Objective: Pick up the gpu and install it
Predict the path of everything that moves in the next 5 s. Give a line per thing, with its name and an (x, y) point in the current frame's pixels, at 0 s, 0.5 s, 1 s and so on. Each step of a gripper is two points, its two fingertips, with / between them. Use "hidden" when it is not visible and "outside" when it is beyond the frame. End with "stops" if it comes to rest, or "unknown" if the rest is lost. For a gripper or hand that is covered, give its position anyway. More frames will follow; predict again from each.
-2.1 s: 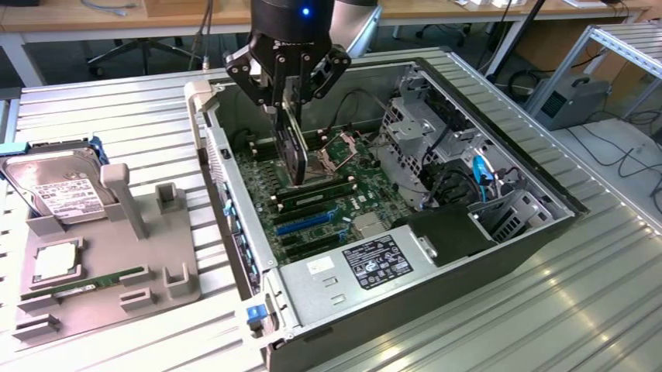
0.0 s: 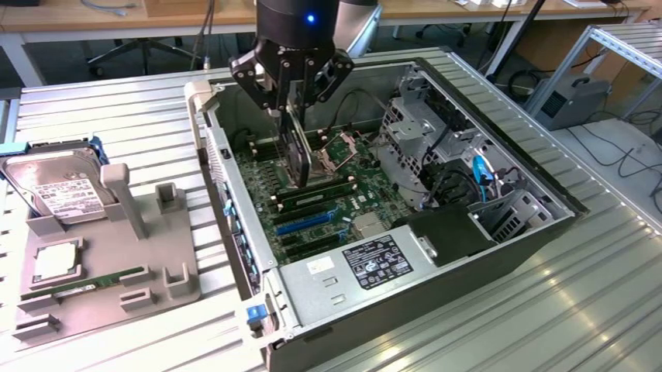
graphics card: (293, 141) (293, 141) (294, 142) (296, 142) (297, 143) (299, 143) (301, 144) (304, 144) (306, 144) stops
gripper: (297, 127)/(284, 128) (298, 127)/(285, 129) (299, 127)/(286, 129) (300, 128)/(287, 130) (300, 128)/(288, 130) (302, 129)/(290, 131) (305, 130)/(293, 132) (307, 130)/(295, 132) (310, 131)/(297, 133) stops

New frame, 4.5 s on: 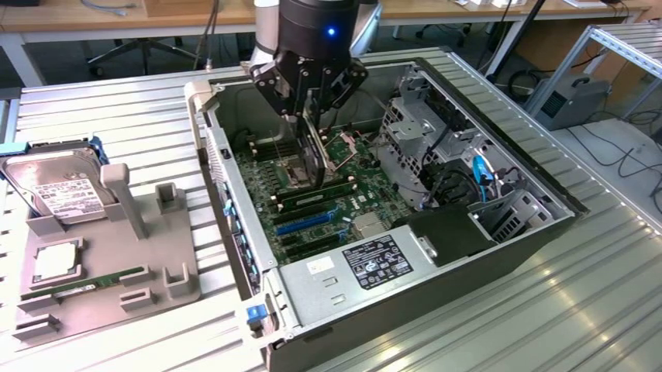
graphics card: (308, 145) (310, 145) (312, 145) (314, 145) (315, 145) (317, 145) (319, 145) (320, 145) stops
gripper: (312, 131)/(299, 133) (313, 132)/(301, 133) (315, 132)/(303, 134) (317, 132)/(305, 134) (318, 133)/(306, 135) (320, 133)/(308, 135) (321, 133)/(309, 135) (322, 134)/(311, 135) stops

